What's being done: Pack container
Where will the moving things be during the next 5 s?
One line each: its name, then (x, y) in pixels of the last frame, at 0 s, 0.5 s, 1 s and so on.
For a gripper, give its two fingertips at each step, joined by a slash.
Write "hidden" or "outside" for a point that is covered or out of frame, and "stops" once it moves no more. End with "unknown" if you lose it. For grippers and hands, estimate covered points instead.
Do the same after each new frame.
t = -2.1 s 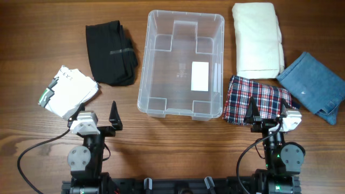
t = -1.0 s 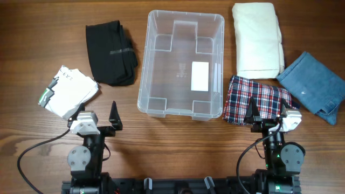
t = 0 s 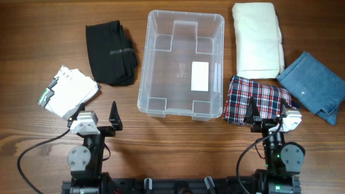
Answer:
robot's right gripper: (253, 98)/(281, 99) (253, 98)/(281, 99) (253, 98)/(281, 99) (253, 98)/(281, 99) (253, 98)/(281, 99) (251, 101)/(275, 106) (261, 95)/(286, 107) (290, 93)/(311, 110) (322, 71)/outside (324, 85)/(343, 107) (344, 91)/outside

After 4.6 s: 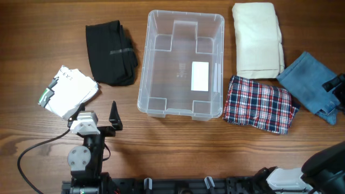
robot's right gripper: (326, 86)/(344, 108) (343, 92)/outside (325, 99)/(338, 122) (320, 97)/(332, 116) (320, 96)/(335, 118) (323, 83)/(338, 103) (327, 89)/(343, 110) (319, 95)/(334, 117) (318, 98)/(332, 120) (316, 101)/(329, 123) (320, 105)/(320, 107)

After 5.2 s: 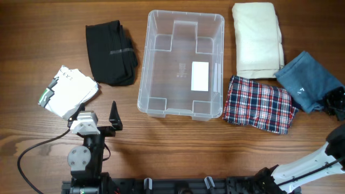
folded blue jeans: (310, 85) (331, 43) (272, 39) (214, 36) (182, 36) (178, 41) (180, 45) (183, 53) stops
robot's right gripper: (320, 104)/(321, 105) outside (234, 13)/(236, 12) (198, 26)/(201, 26) (196, 39)/(199, 40) (192, 44)/(194, 45) (184, 46)/(201, 47) (178, 34)/(203, 31) (202, 54)/(229, 53) (280, 68)/(306, 84) (279, 98)/(300, 116)

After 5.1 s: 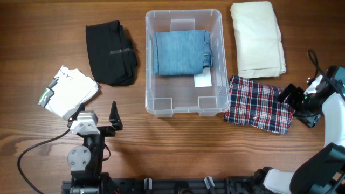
folded plaid cloth: (260, 105) (260, 105) (259, 104) (261, 100) (263, 86) (220, 71) (189, 75) (183, 79) (183, 82) (183, 85) (183, 86)
robot's right gripper: (277, 99)/(297, 117) (272, 103)/(292, 119) (272, 104)/(280, 111) (272, 107)/(273, 108) (293, 74)/(295, 76) (242, 60)/(244, 61) (196, 68)/(198, 69) (192, 70)/(194, 71) (197, 73)/(200, 74) (192, 77)/(194, 78) (185, 74)/(202, 79)

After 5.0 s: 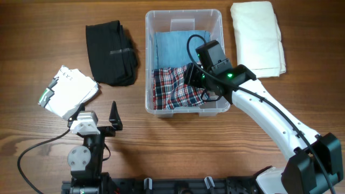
robot's right gripper: (185, 74)/(202, 79) (189, 73)/(211, 68) (195, 71)/(218, 65) (207, 58)/(208, 58) (208, 78)/(209, 78) (205, 88)/(205, 88) (205, 64)/(205, 64) (208, 79)/(211, 79) (211, 56)/(219, 56) (287, 60)/(315, 78) (293, 61)/(320, 80)

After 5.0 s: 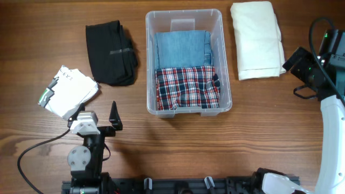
robot's left gripper: (84, 103)/(113, 102) (85, 103)/(114, 102) (96, 102)/(114, 98) (84, 67)/(108, 51) (64, 51)/(93, 39) (68, 40)/(97, 37) (87, 52)/(110, 49) (88, 57)/(110, 53) (90, 57)/(111, 54) (92, 57)/(111, 53) (101, 54)/(102, 54)

